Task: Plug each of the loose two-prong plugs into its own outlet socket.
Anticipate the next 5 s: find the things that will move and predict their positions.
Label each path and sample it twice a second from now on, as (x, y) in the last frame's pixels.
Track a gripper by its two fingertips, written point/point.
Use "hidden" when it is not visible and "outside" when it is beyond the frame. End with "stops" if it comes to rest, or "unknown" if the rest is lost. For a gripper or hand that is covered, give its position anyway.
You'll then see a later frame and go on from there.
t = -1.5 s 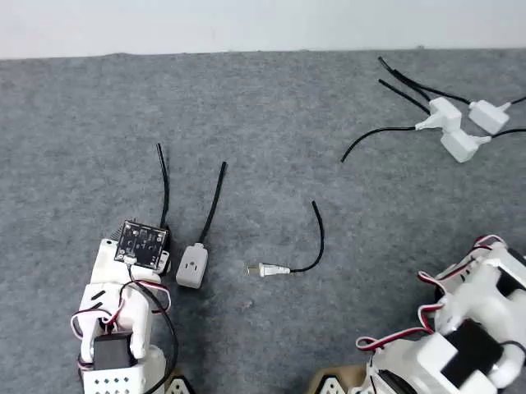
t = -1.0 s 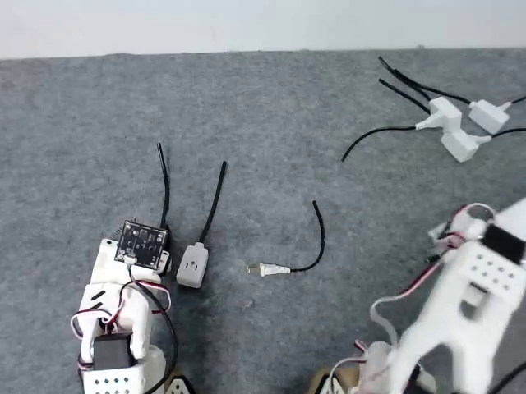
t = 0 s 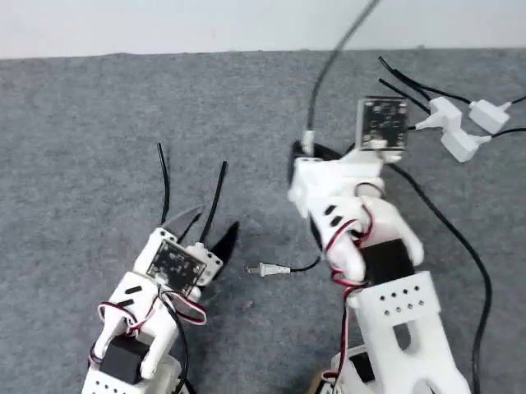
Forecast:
white two-prong plug with black cord: (308, 144) (290, 153) (272, 162) (261, 170) (254, 179) (250, 187) (247, 194) (243, 199) (240, 203) (240, 204) (237, 207)
left gripper: (205, 206)/(239, 221) (209, 200)/(245, 217) (214, 194)/(250, 213) (218, 194)/(253, 215) (220, 199)/(253, 223) (222, 204)/(254, 230) (205, 194)/(241, 211) (192, 187)/(231, 199) (180, 182)/(220, 192) (179, 184)/(219, 194) (195, 195)/(231, 209)
right gripper: (296, 143)/(309, 143) (277, 151)/(291, 150) (258, 159)/(273, 158) (247, 168)/(262, 166) (241, 178)/(256, 175) (237, 187)/(251, 183) (235, 193)/(249, 187) (232, 196)/(246, 190) (229, 201)/(243, 195) (230, 201)/(244, 196) (227, 204)/(241, 198)

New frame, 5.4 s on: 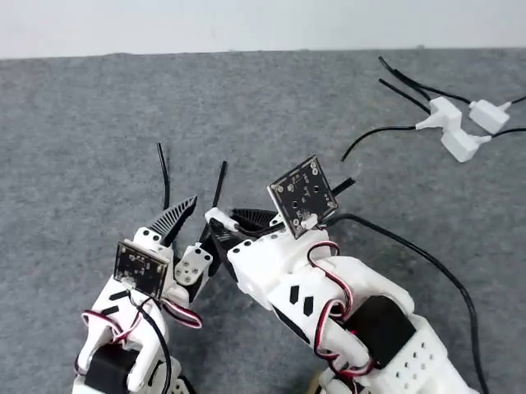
white two-prong plug with black cord: (223, 219) (222, 218) (224, 218) (223, 219) (222, 224) (228, 224) (222, 226) (202, 233) (182, 240) (183, 241) (182, 245)
left gripper: (197, 195)/(231, 213) (182, 191)/(217, 206) (177, 190)/(213, 204) (172, 188)/(210, 198) (158, 181)/(198, 186) (129, 174)/(170, 172) (89, 188)/(130, 181) (46, 217)/(87, 204) (4, 246)/(44, 227) stops
right gripper: (212, 218)/(227, 210) (212, 218)/(227, 210) (214, 218)/(228, 209) (212, 219)/(227, 210) (211, 225)/(226, 216) (219, 227)/(234, 219) (215, 230)/(228, 223) (197, 239)/(209, 231) (179, 247)/(191, 240) (180, 249)/(191, 241) (179, 252)/(191, 245)

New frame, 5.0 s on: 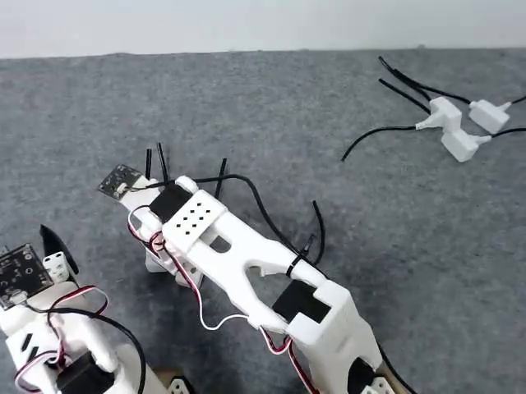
white two-prong plug with black cord: (182, 245) (180, 246) (184, 246) (188, 242) (186, 245) (202, 249) (220, 253) (233, 258) (238, 242) (224, 195) (216, 182)
white outlet socket with black cord: (191, 264) (191, 266) (193, 264) (196, 262) (199, 262) (216, 263) (228, 264) (232, 267) stops
left gripper: (4, 245)/(41, 224) (5, 245)/(42, 224) (7, 245)/(44, 226) (7, 245)/(44, 226) (7, 245)/(44, 226) (8, 245)/(44, 226) (12, 244)/(49, 225) (18, 242)/(57, 225) (56, 232)/(96, 219) (148, 211)/(185, 216) (190, 198)/(225, 216)
right gripper: (179, 252)/(191, 245) (177, 253)/(189, 245) (180, 253)/(191, 244) (184, 248)/(196, 240) (183, 252)/(194, 243) (198, 255)/(209, 246) (216, 258)/(228, 249) (228, 264)/(240, 255) (234, 248)/(245, 239) (220, 204)/(232, 195) (213, 192)/(226, 183)

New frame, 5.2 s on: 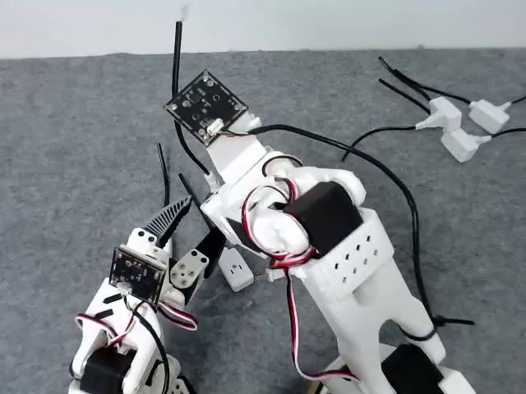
white two-prong plug with black cord: (216, 185) (228, 205) (228, 207) (229, 209) (226, 222) (225, 235) (230, 247) (235, 260) (238, 268) (235, 268) (236, 273)
left gripper: (192, 195)/(227, 216) (190, 193)/(224, 214) (171, 204)/(208, 216) (153, 215)/(192, 218) (117, 212)/(155, 211) (88, 210)/(125, 205) (88, 207)/(125, 203) (88, 204)/(124, 200) stops
right gripper: (213, 195)/(225, 186) (224, 213)/(236, 204) (224, 215)/(236, 206) (225, 217)/(237, 208) (223, 229)/(233, 220) (223, 242)/(230, 231) (229, 254)/(235, 243) (235, 267)/(239, 255) (238, 274)/(241, 262) (235, 275)/(238, 263) (236, 279)/(238, 267)

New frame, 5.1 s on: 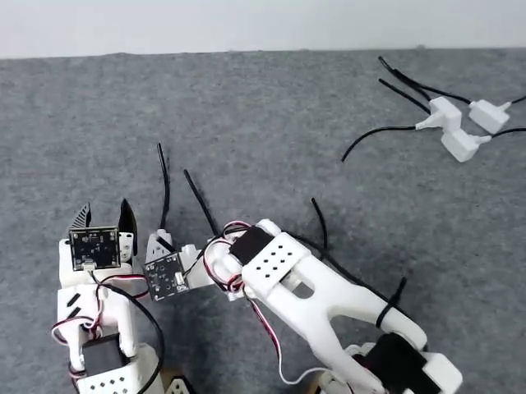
white two-prong plug with black cord: (236, 273) (238, 273) (239, 273) (245, 272) (246, 272) (241, 267) (239, 260) (234, 253) (233, 225) (233, 191) (225, 163)
white outlet socket with black cord: (234, 272) (236, 273) (237, 272) (245, 270) (245, 270) (241, 266) (241, 260) (236, 255) (235, 226) (235, 192) (229, 168)
right gripper: (237, 280)/(238, 268) (239, 280)/(241, 268) (240, 279)/(242, 267) (245, 278)/(248, 266) (246, 278)/(249, 266) (241, 273)/(245, 261) (236, 266)/(243, 255) (230, 258)/(239, 249) (228, 230)/(238, 221) (227, 196)/(238, 187) (217, 168)/(233, 158)

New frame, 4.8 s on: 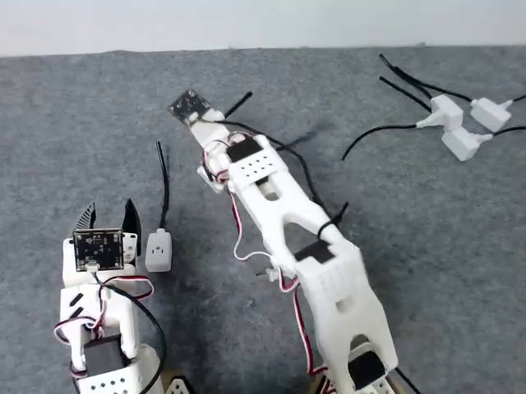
left gripper: (94, 201)/(130, 198) (95, 201)/(131, 198) (95, 201)/(131, 198) (95, 201)/(131, 198) (95, 201)/(131, 198) (95, 201)/(131, 198) (95, 201)/(131, 198) (84, 205)/(121, 197) (73, 209)/(111, 197) (60, 208)/(98, 194) (69, 205)/(106, 198)
right gripper: (218, 167)/(230, 159) (216, 170)/(238, 156) (187, 190)/(220, 167) (218, 224)/(242, 198) (248, 259)/(264, 230) (272, 287)/(280, 256) (272, 288)/(277, 259) (273, 284)/(278, 261) (273, 280)/(279, 264) (277, 280)/(283, 269) (282, 287)/(289, 276)

